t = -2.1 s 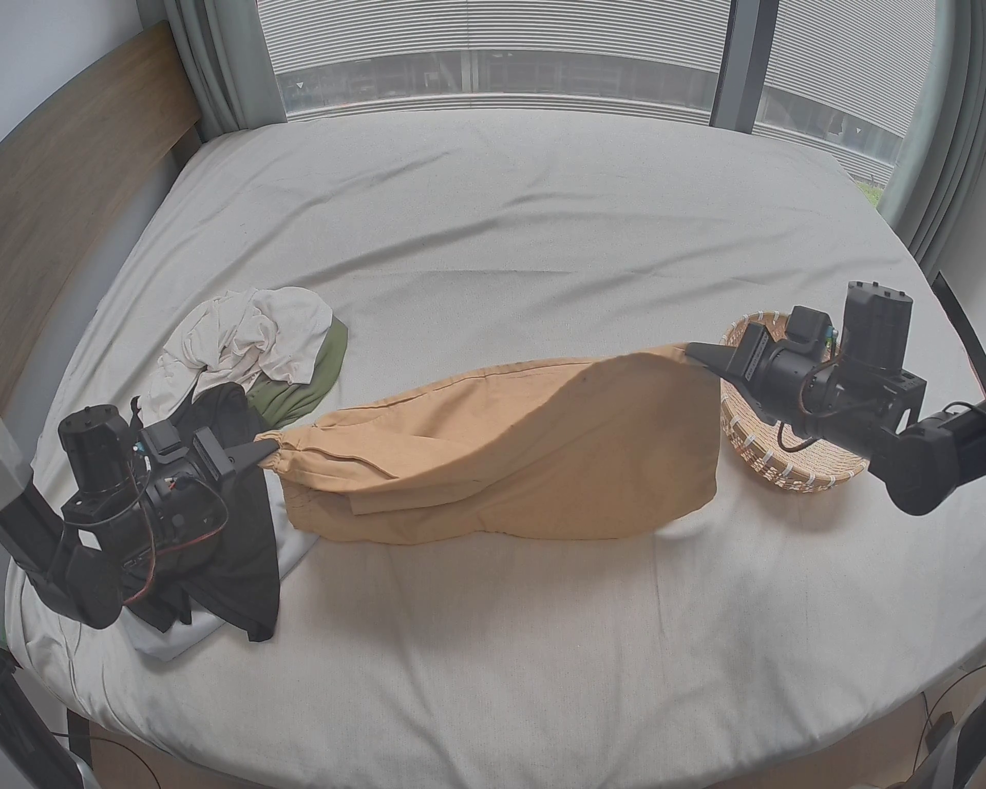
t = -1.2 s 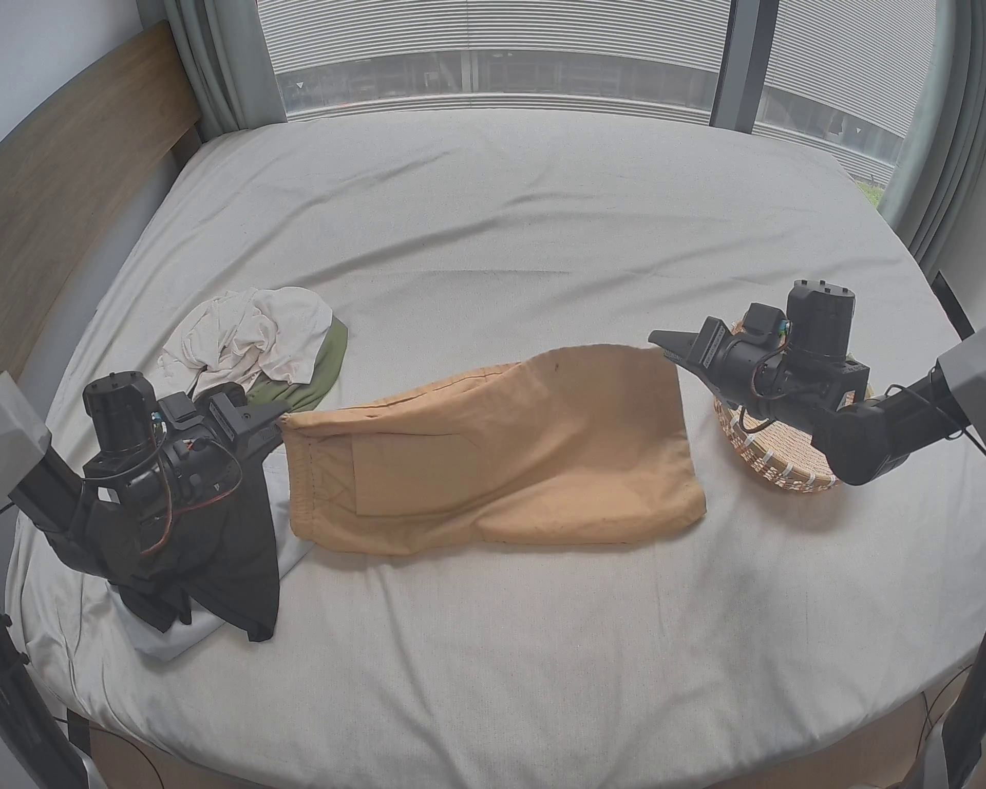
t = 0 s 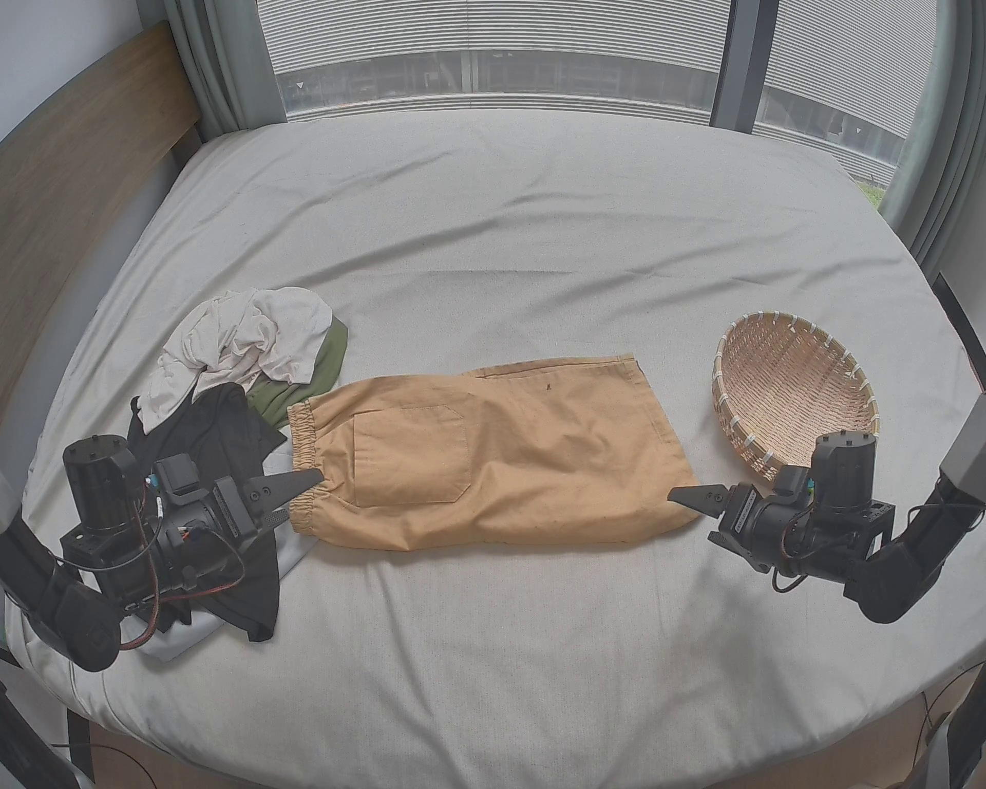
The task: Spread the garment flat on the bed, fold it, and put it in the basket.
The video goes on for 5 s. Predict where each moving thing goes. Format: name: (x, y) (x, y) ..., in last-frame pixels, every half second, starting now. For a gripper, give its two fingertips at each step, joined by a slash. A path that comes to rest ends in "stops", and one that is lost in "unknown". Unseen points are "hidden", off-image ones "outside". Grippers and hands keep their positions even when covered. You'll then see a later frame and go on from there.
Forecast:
tan shorts: (493, 458) (493, 458) (493, 458) (493, 458) (502, 464) (520, 479) (537, 490) (542, 495) stops
robot's left gripper: (285, 511)/(318, 476) (282, 510)/(315, 475) (280, 509)/(313, 475) (277, 510)/(311, 476) (277, 523)/(312, 489) (281, 537)/(319, 506) (292, 547)/(334, 522) (311, 549)/(352, 524) (349, 530)/(389, 502) (363, 506)/(386, 490) (357, 494)/(363, 489)
robot's right gripper: (673, 489)/(712, 527) (655, 488)/(695, 524) (636, 470)/(676, 506) (629, 459)/(656, 487) (651, 478)/(654, 480) (679, 506)/(681, 508) (702, 514)/(705, 516) (681, 505)/(722, 536) (712, 493)/(750, 527) (719, 485)/(755, 519) (718, 485)/(755, 519)

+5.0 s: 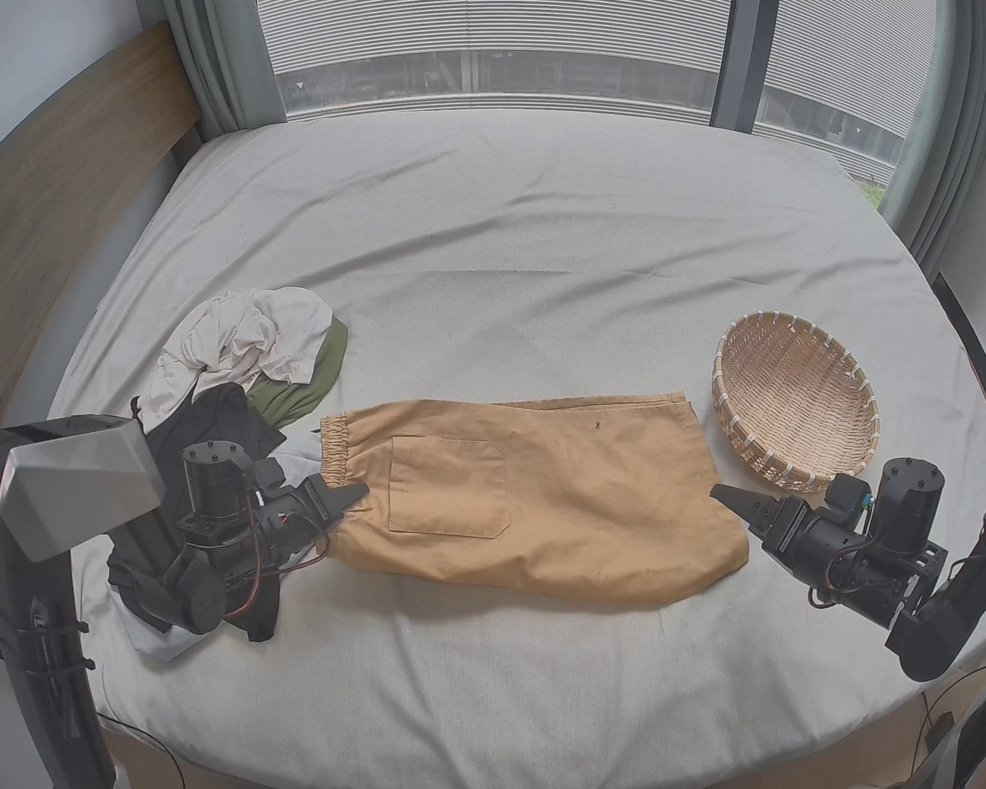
tan shorts: (539, 498) (514, 509) (488, 520) (507, 521) (531, 523) (536, 527) stops
robot's left gripper: (357, 494)/(363, 489) (270, 505)/(276, 500) (293, 502)/(300, 498) (428, 476)/(436, 473) (501, 476)/(510, 475) (523, 485)/(532, 483) (514, 493)/(579, 484) (459, 526)/(522, 518) (375, 520)/(431, 507) (337, 523)/(390, 506) (329, 523)/(381, 505)
robot's right gripper: (718, 485)/(755, 519) (715, 477)/(751, 512) (713, 476)/(750, 511) (703, 479)/(740, 513) (703, 467)/(738, 503) (702, 464)/(737, 501) (697, 471)/(733, 507) (666, 500)/(706, 531) (609, 530)/(656, 555) (590, 541)/(618, 553) (625, 547)/(632, 550)

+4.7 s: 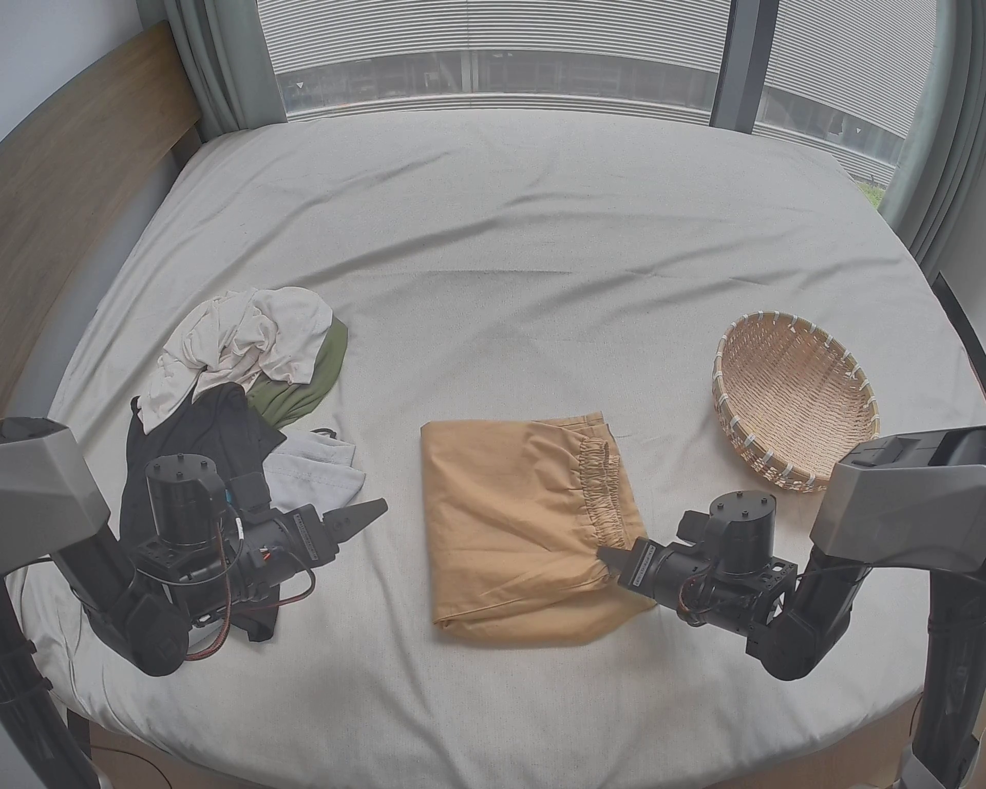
tan shorts: (539, 532) (544, 532) (544, 532) (545, 534) (547, 537) (549, 539) (574, 507) (613, 459) (700, 369) (759, 342) (776, 368)
robot's left gripper: (330, 522)/(383, 505) (330, 523)/(382, 506) (331, 522)/(383, 504) (330, 520)/(382, 503) (326, 525)/(378, 508) (322, 524)/(372, 508) (317, 528)/(365, 514) (314, 520)/(362, 506) stops
robot's right gripper: (607, 546)/(614, 549) (631, 548)/(638, 551) (632, 550)/(683, 568) (597, 542)/(643, 562) (592, 544)/(618, 557) (608, 539)/(614, 543) (616, 462)/(622, 464) (652, 404)/(659, 408) (748, 285)/(755, 291) (817, 287)/(825, 294) (800, 339)/(843, 368)

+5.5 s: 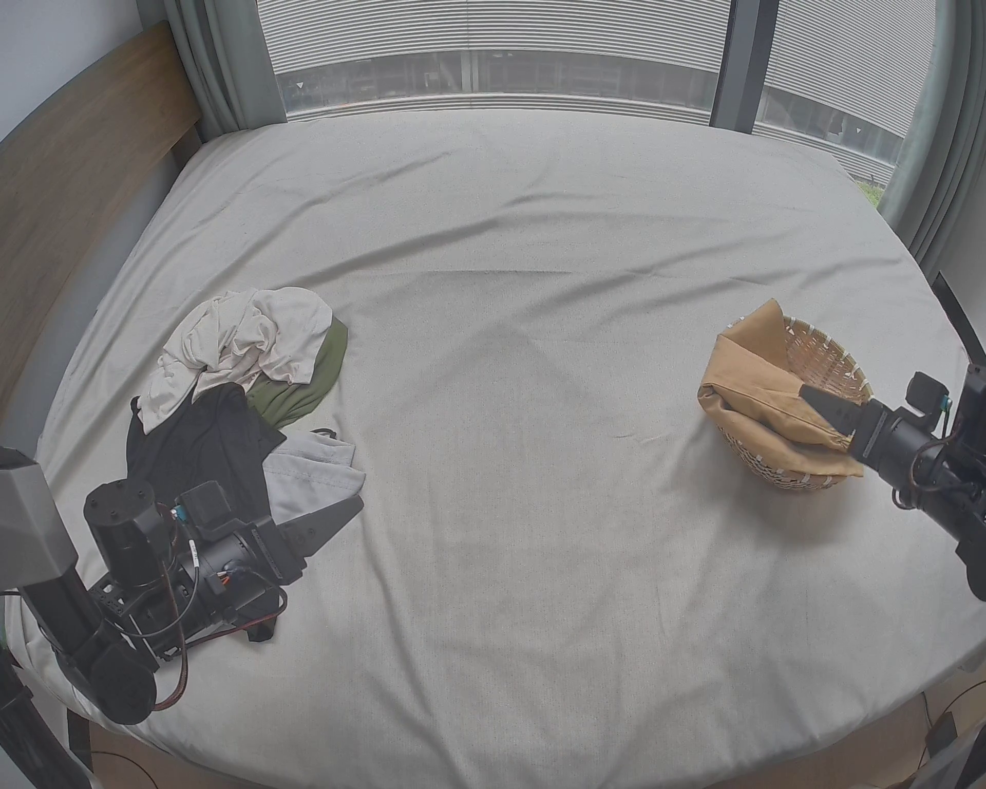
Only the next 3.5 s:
robot's left gripper: (311, 516)/(358, 502) (255, 522)/(297, 542) (186, 581)/(233, 645) (147, 681)/(198, 763) (103, 683)/(165, 751) (46, 656)/(120, 705) stops
robot's right gripper: (801, 392)/(843, 414) (816, 523)/(851, 507) (891, 625)/(915, 588) (924, 678)/(951, 625) (915, 667)/(966, 627) (935, 652)/(985, 621) stops

